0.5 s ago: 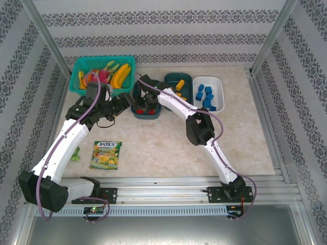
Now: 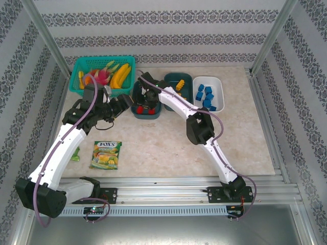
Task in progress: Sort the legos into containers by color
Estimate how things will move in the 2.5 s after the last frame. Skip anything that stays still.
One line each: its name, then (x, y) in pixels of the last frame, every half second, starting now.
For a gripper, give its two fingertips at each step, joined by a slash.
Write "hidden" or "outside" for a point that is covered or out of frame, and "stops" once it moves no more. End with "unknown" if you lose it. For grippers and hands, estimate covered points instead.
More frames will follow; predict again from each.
robot's left gripper: (121, 111)/(131, 103) (120, 118)/(131, 110) (119, 128)/(134, 119) (96, 122)/(114, 113) (87, 126)/(105, 123) (92, 117)/(109, 115)
robot's right gripper: (135, 105)/(143, 107) (152, 97)/(162, 98) (193, 131)/(212, 130) (221, 119)/(241, 124) (219, 119)/(237, 122) (216, 115)/(234, 118)

